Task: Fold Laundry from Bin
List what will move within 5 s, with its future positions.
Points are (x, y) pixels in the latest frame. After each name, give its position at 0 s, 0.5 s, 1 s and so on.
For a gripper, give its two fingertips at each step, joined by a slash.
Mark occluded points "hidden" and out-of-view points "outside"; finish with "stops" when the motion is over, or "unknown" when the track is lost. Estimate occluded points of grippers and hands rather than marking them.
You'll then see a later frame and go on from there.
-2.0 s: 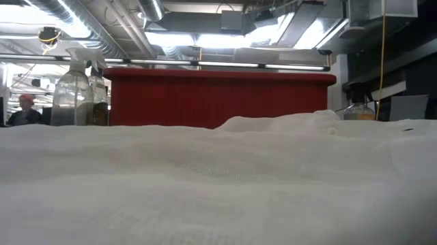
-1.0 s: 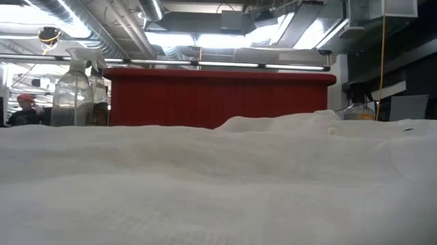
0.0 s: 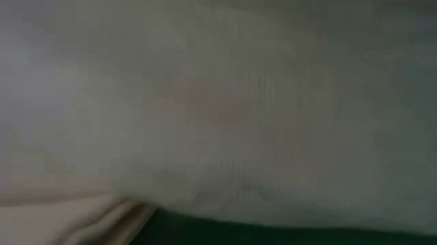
white shirt: (222, 109) (224, 110) (229, 114) (229, 114) (228, 111) (226, 106) (222, 109) (223, 118) (227, 130) (233, 136) (240, 139)
robot's left gripper: outside outside outside outside outside outside (41, 36)/(41, 36) (65, 71)/(65, 71) (68, 88)/(68, 88) (68, 86)/(71, 90) (103, 83)/(107, 81)

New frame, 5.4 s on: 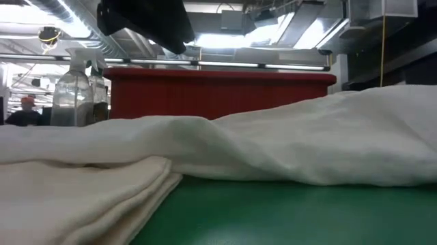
folded beige garment: (74, 201) (74, 201) (74, 201) (74, 201) (74, 201) (74, 201) (74, 201) (71, 200) (56, 196) (38, 187) (36, 186)
robot's left gripper: (185, 54)/(192, 45) (189, 56)/(196, 47) (189, 56)/(196, 47) (192, 53)/(200, 43) (195, 104)/(203, 100) (190, 133)/(198, 133) (189, 134)/(197, 134) (139, 157)/(140, 161) (80, 189)/(75, 196) (25, 195)/(7, 207) (22, 193)/(3, 205)
robot's right gripper: outside outside/(426, 113) (388, 103)/(384, 94) outside outside outside outside outside outside outside outside

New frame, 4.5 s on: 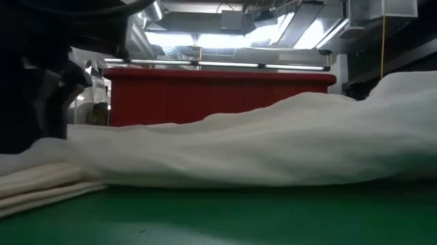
robot's left gripper: (25, 195)/(7, 207) (22, 193)/(3, 205) (25, 193)/(8, 204) (31, 192)/(14, 203) (34, 191)/(18, 202) (35, 191)/(19, 202) (37, 190)/(22, 201) (40, 189)/(27, 199) stops

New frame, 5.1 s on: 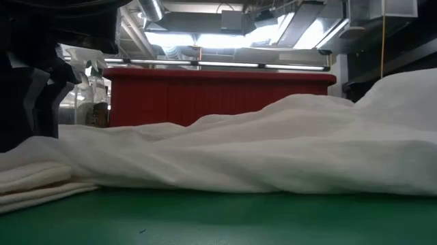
white shirt: (250, 149) (250, 149) (250, 149) (250, 149) (249, 150) (246, 151) (242, 150) (241, 149) (240, 149) (238, 153) (238, 153)
robot's left gripper: (43, 188)/(30, 199) (47, 187)/(35, 197) (50, 186)/(39, 196) (49, 186)/(37, 196) (32, 186)/(16, 197) (19, 189)/(0, 201) (51, 130)/(35, 130) (111, 117)/(109, 118) (143, 119)/(145, 117) (121, 145)/(120, 147) (131, 115)/(132, 114)

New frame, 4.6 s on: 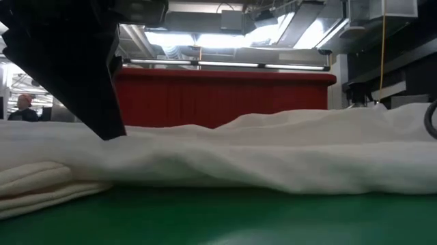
robot's left gripper: (121, 145)/(120, 146) (138, 101)/(139, 99) (156, 88)/(158, 89) (168, 114)/(168, 115) (180, 113)/(181, 112) (241, 99)/(246, 95) (262, 88)/(268, 83) (262, 88)/(269, 83) (263, 88)/(269, 82) (262, 88)/(268, 83) (222, 129)/(227, 127)
robot's right gripper: outside outside outside outside (408, 74)/(407, 74) (345, 99)/(345, 99) (345, 109)/(338, 111) (318, 123)/(310, 123) (315, 141)/(306, 140) (332, 154)/(325, 153) (340, 129)/(340, 129)

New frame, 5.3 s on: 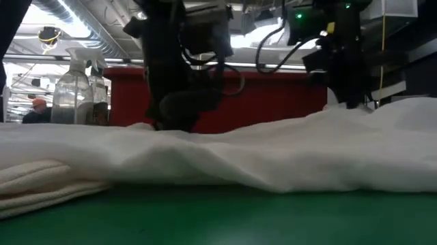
white shirt: (238, 153) (238, 142) (238, 146) (238, 146) (238, 146) (236, 148) (233, 153) (229, 160) stops
folded beige garment: (40, 188) (40, 188) (40, 188) (40, 188) (40, 188) (39, 189) (33, 188) (23, 183) (21, 179) (18, 175) (17, 173)
robot's left gripper: (176, 167)/(180, 169) (165, 173)/(169, 176) (185, 146)/(188, 148) (194, 110)/(197, 109) (160, 88)/(161, 81) (125, 116)/(124, 113) (65, 199)/(53, 207) (18, 188)/outside (150, 30)/(149, 17) (204, 69)/(210, 62) (201, 120)/(207, 123)
robot's right gripper: (354, 115)/(354, 115) (380, 94)/(380, 94) (383, 98)/(381, 98) (388, 97)/(380, 96) (394, 57)/(382, 66) outside/(430, 103) outside outside outside outside outside

